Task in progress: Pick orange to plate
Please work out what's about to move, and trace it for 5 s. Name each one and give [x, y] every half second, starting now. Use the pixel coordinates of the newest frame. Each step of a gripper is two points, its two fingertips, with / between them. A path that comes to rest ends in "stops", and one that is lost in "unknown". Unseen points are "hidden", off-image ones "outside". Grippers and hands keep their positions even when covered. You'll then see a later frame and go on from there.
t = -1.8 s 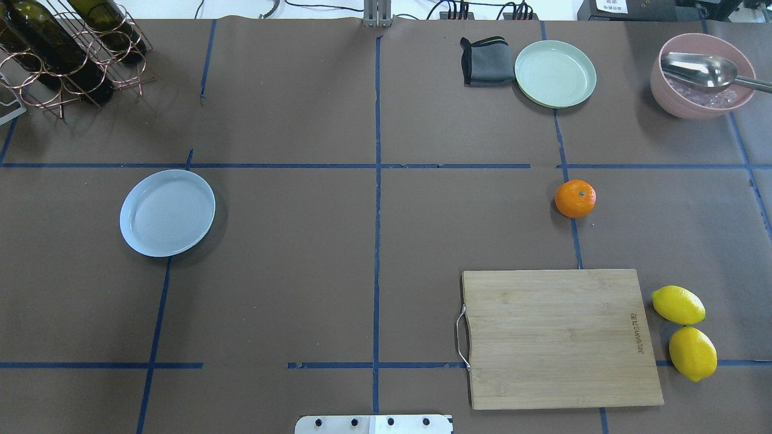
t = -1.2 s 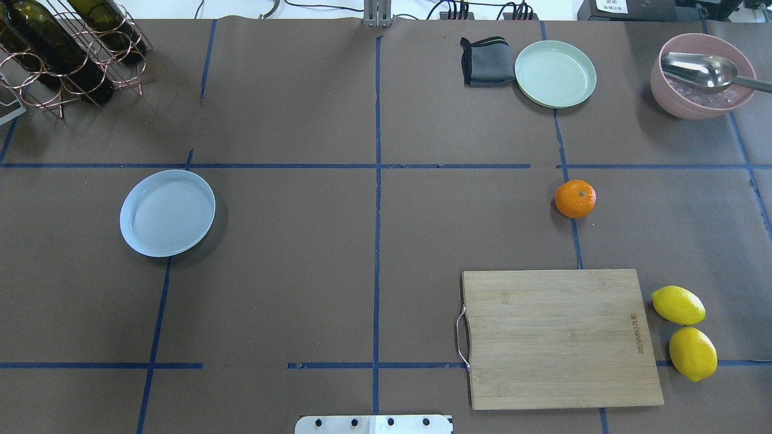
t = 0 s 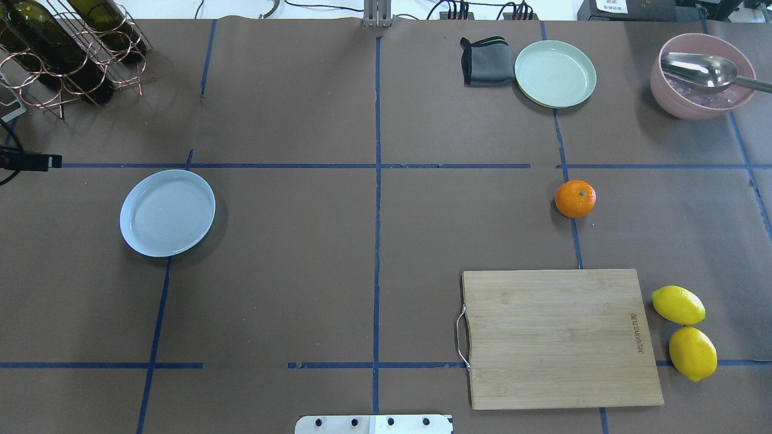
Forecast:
light blue plate: [168, 212] [168, 212] [168, 212] [171, 214] [193, 208] [277, 181] [350, 178] [379, 199] stops
robot's left gripper: [22, 153]/[62, 162] [85, 192]/[117, 194] [111, 205]/[138, 207] [129, 209]/[138, 210] [146, 203]/[147, 203] [231, 165]/[232, 165] [324, 175]/[325, 175] [338, 194]/[339, 194] [328, 192]/[348, 191] [241, 157]/[281, 167] [26, 87]/[68, 110]

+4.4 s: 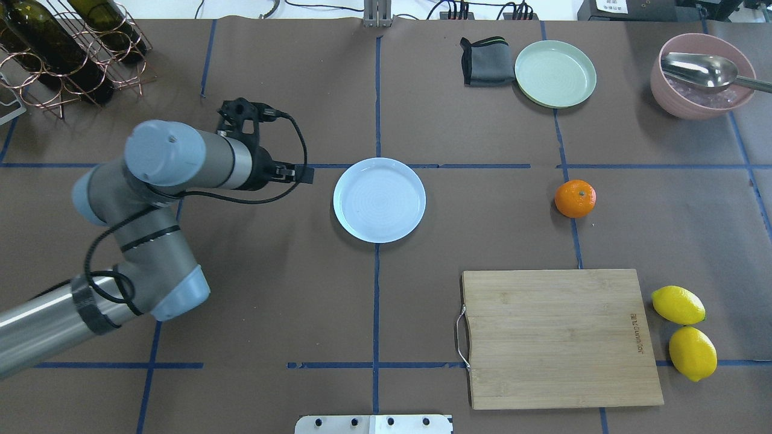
orange: [575, 199] [575, 199] [575, 199] [575, 199] [575, 199] [575, 199] [575, 199] [574, 199] [545, 192] [471, 178] [406, 188]
robot's left gripper: [267, 169]/[307, 175] [80, 95]/[121, 119] outside outside stops
robot's right gripper: outside outside outside [771, 155]/outside [658, 160]/[701, 147] [571, 182]/[613, 172] [556, 195]/[597, 185] [555, 206]/[595, 195] [535, 195]/[568, 187] [447, 176]/[483, 171] [370, 183]/[405, 181]

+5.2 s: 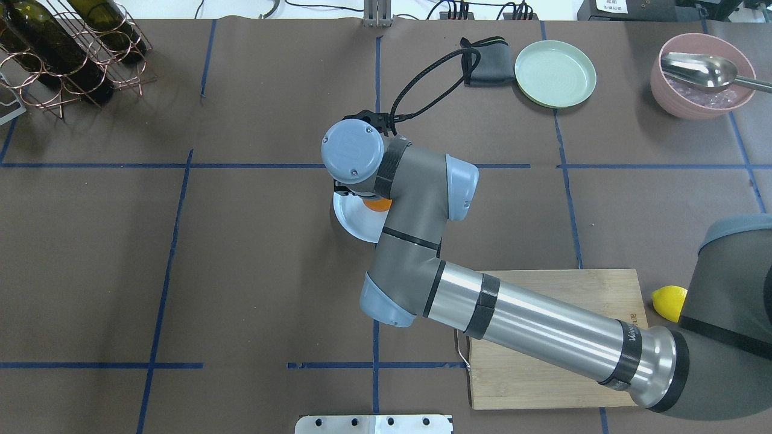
robot's right gripper: [364, 192]/[398, 190] [366, 201]/[399, 198] [360, 199]/[400, 196] [383, 148]/[428, 144] [521, 81]/[569, 65] [729, 67]/outside outside outside outside stops

